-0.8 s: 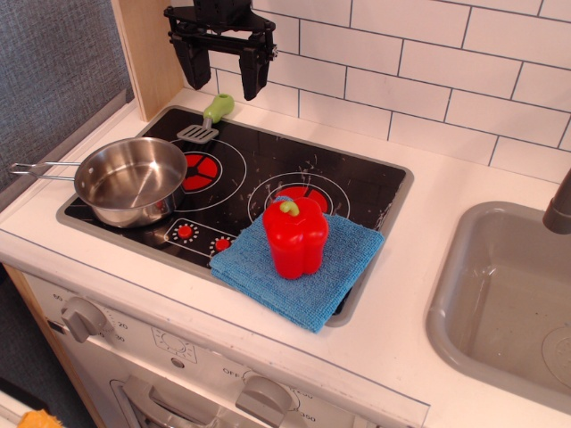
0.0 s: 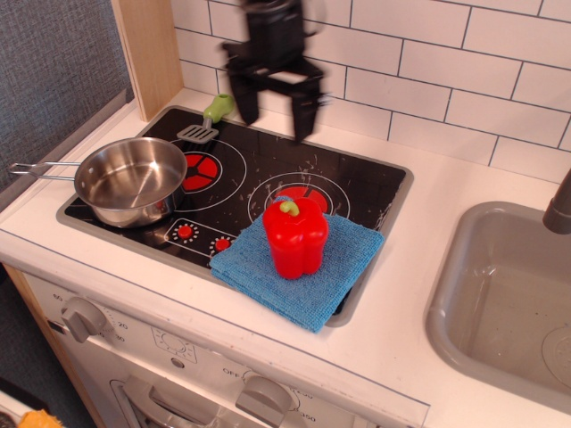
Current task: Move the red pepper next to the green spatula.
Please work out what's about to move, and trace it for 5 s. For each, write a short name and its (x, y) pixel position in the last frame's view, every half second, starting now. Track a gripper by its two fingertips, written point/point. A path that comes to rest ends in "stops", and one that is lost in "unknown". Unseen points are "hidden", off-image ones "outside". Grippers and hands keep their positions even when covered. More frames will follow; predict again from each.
red bell pepper: (295, 237) (295, 237) (295, 237) (307, 234) (302, 210) (273, 152) (244, 121) (243, 126) stops
black robot gripper: (249, 124)/(302, 140) (265, 168)/(320, 199) (249, 206)/(295, 244) (267, 213)/(293, 232) (268, 194)/(281, 202) (243, 139)/(256, 144) (219, 108)/(230, 111) (215, 108)/(235, 114) (206, 89)/(245, 100) (193, 70)/(251, 88) (189, 81)/(248, 96)

